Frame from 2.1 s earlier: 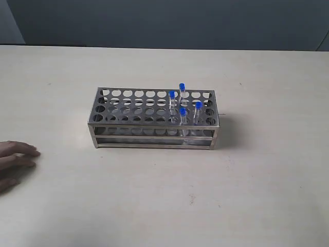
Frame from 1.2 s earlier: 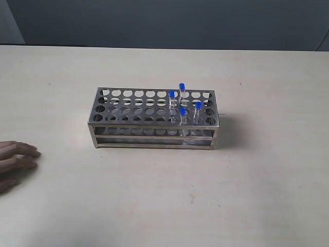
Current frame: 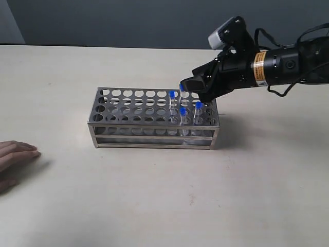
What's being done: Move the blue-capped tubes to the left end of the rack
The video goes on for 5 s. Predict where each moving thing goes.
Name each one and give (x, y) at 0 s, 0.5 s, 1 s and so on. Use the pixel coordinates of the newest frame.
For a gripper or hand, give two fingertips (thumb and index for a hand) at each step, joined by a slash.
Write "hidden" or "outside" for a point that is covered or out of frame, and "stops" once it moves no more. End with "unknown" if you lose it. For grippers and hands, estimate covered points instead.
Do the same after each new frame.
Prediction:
blue-capped test tube: (183, 101) (183, 101) (182, 101) (183, 95) (185, 79) (129, 70) (106, 79) (107, 95) (107, 100) stops
human hand: (15, 182)/(39, 154) (15, 182)/(39, 154) (16, 182)/(39, 155) (16, 182)/(40, 155) (16, 182)/(40, 155) (16, 183)/(39, 157) (17, 182)/(39, 159) stops
robot's right gripper: (182, 84)/(193, 72) (178, 83)/(190, 71) (175, 90)/(186, 78) (176, 88)/(180, 84) (177, 62)/(181, 57) (117, 39)/(121, 33) (90, 64)/(94, 58) (94, 80)/(98, 75) (95, 82)/(106, 70) (147, 12)/(164, 2) (160, 84)/(176, 72)

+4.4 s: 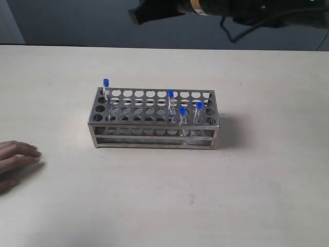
blue-capped test tube: (172, 108) (172, 108) (172, 108) (172, 108) (172, 107) (166, 104) (137, 94) (108, 84) (96, 81) stops
robot's right gripper: outside (161, 80)/(175, 70) (163, 107)/(179, 95) (161, 102)/(177, 90) (167, 98)/(172, 94) (165, 92)/(170, 88) (141, 64)/(146, 60) (86, 65)/(91, 60) (83, 73)/(88, 68) (78, 68)/(83, 63) (80, 69)/(85, 65)

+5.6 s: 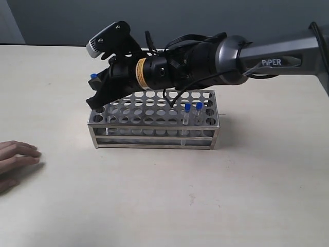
blue-capped test tube: (101, 94) (105, 107) (104, 101) (104, 103) (103, 105) stops
robot's right gripper: (89, 87)/(94, 82) (97, 99)/(102, 95) (93, 92)/(98, 88) (82, 98)/(95, 86) (97, 78)/(110, 68) (184, 40)/(199, 31) (197, 100)/(220, 87) (186, 105)/(207, 90) (168, 85)/(181, 78) (166, 105)/(178, 98) (168, 103)/(180, 96)

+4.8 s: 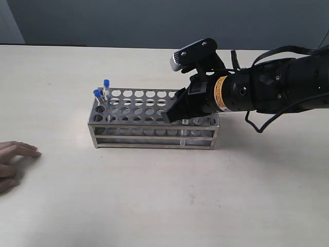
blue-capped test tube: (197, 118) (197, 118) (197, 117) (196, 116) (196, 114) (195, 113) hidden hidden hidden hidden (196, 110)
robot's right gripper: (167, 105)/(178, 98) (189, 88)/(202, 81) (190, 103)/(203, 96) (190, 117)/(201, 109) (187, 112)/(199, 105) (187, 111)/(199, 104) (187, 117)/(200, 111) (185, 116)/(198, 109) (180, 116)/(197, 106) (180, 116)/(192, 109) (190, 100)/(196, 97)

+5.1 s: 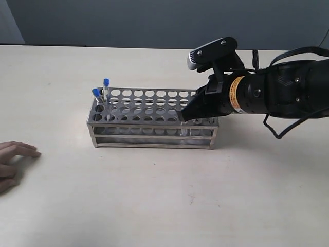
blue-capped test tube: (196, 110) (176, 75) (123, 74) (103, 84) (106, 90) (104, 92) (101, 101) (100, 114) stops
robot's right gripper: (191, 100)/(197, 96) (170, 66)/(177, 62) (119, 63)/(124, 60) (94, 73)/(100, 69) (97, 78)/(103, 73) (96, 82)/(101, 78) (83, 93)/(88, 88) (78, 109)/(90, 96) (160, 82)/(177, 70) (170, 103)/(189, 91) (178, 116)/(200, 102)

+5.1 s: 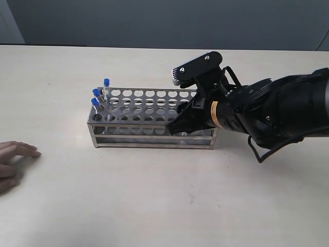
blue-capped test tube: (184, 126) (182, 127) (148, 114) (114, 101) (93, 97) (92, 106) (91, 115) (98, 122) stops
robot's right gripper: (178, 114)/(201, 102) (181, 118)/(187, 115) (180, 91)/(186, 88) (117, 63)/(124, 60) (85, 86)/(91, 82) (91, 100)/(97, 96) (78, 102)/(84, 98) (67, 96)/(80, 86) outside outside outside

